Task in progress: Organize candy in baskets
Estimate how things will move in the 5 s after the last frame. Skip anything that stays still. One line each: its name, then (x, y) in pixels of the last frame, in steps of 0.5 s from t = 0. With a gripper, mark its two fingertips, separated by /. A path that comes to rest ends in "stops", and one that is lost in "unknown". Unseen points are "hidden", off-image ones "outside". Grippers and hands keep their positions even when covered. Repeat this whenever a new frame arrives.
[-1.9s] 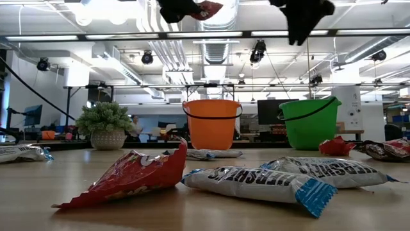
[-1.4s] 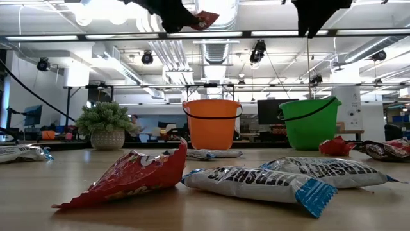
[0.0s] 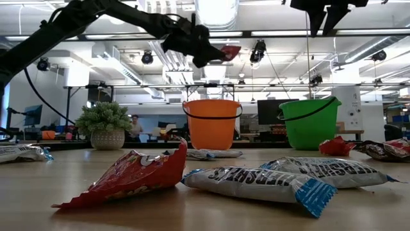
small red candy packet: (229, 53) (225, 44) (224, 34) (224, 36) (223, 37) (223, 37) (223, 36) (226, 37) (243, 48) (281, 66) (303, 71)
robot's left gripper: (224, 53)/(224, 53) (221, 45)/(221, 45) (219, 35)/(219, 35) (219, 35)/(219, 35) (219, 38)/(219, 38) (219, 36)/(219, 36) (219, 36)/(219, 36) (219, 36)/(219, 35) stops
robot's right gripper: (313, 39)/(322, 38) (298, 48)/(307, 49) (260, 46)/(266, 50) (244, 31)/(249, 37) (233, 33)/(238, 40) (224, 34)/(228, 40) (222, 41)/(223, 42) (224, 41)/(224, 41) (244, 51)/(244, 51) (284, 68)/(285, 68) (307, 71)/(308, 71)

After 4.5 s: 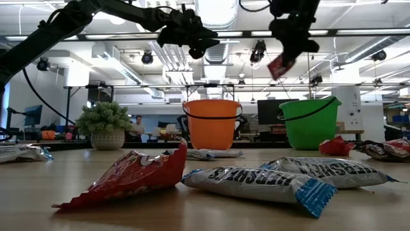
small red candy packet: (281, 66) (303, 71) hidden hidden hidden hidden hidden hidden hidden hidden hidden
robot's left gripper: (219, 39)/(217, 33) (219, 39)/(217, 33) (217, 35)/(215, 29) (202, 25)/(200, 18) (184, 27)/(182, 19) (171, 11)/(169, 3) outside outside stops
robot's right gripper: (284, 68)/(285, 68) (307, 71)/(308, 71) (307, 72)/(310, 72) (303, 72)/(307, 72) (298, 67)/(302, 69) (293, 60)/(297, 62) (294, 49)/(299, 54) (317, 34)/(323, 39) (350, 56)/(358, 58) (352, 83)/(363, 83) (367, 103)/(382, 102)

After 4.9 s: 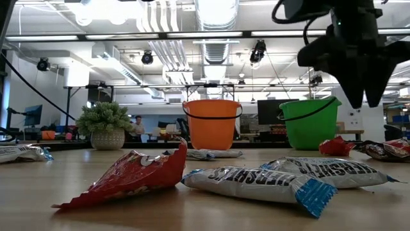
brown wrapped candy bar: (381, 151) (381, 151) (382, 151) (380, 152) (378, 153) (378, 133) (377, 98) (377, 64) hidden hidden hidden
robot's right gripper: (361, 100)/(375, 100) (370, 119)/(388, 119) (381, 131)/(399, 130) (379, 140)/(397, 139) (379, 153)/(397, 152) (387, 154)/(389, 154) (376, 137)/(376, 137) (381, 74)/(382, 74) outside outside outside

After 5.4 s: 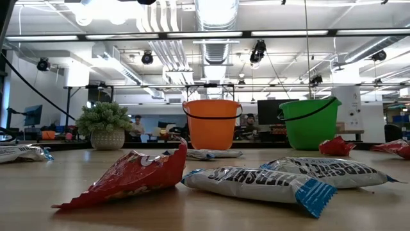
robot's left gripper: outside outside outside outside outside outside (188, 9)/outside (194, 33)/(194, 8) (209, 38)/(210, 16) (228, 32)/(231, 4) (255, 57)/(264, 27)

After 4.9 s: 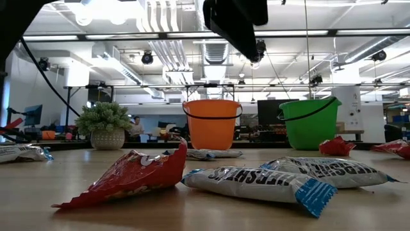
white Hershey's candy bar: (327, 172) (327, 172) (327, 172) (327, 172) (327, 172) (327, 172) (330, 171) (335, 171) (307, 134) (280, 98) (263, 77)
robot's left gripper: (252, 50)/(259, 19) (278, 84)/(293, 58) (287, 117)/(309, 94) (285, 128)/(307, 110) (286, 147)/(308, 134) (285, 172)/(309, 164) (288, 177)/(306, 174) (299, 178)/(301, 178) (278, 118)/(278, 118) (250, 105)/(250, 105) (244, 77)/(244, 77)

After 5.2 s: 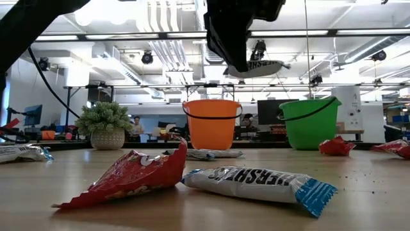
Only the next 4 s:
white Hershey's candy bar: (256, 69) (234, 63) (214, 54) (200, 54) (190, 58) (188, 60) (196, 57) (200, 57) (205, 63)
robot's left gripper: (240, 69)/(240, 69) (222, 61)/(222, 61) (206, 55)/(206, 55) (192, 51)/(192, 51) (184, 59)/(184, 59) (181, 61)/(181, 61) (189, 59)/(189, 59) (196, 57)/(196, 57) (200, 64)/(200, 63)
robot's right gripper: outside outside outside outside (246, 13)/(252, 18) (232, 33)/(239, 38) (229, 28)/(233, 35) (245, 23)/(250, 30) (249, 22)/(253, 29)

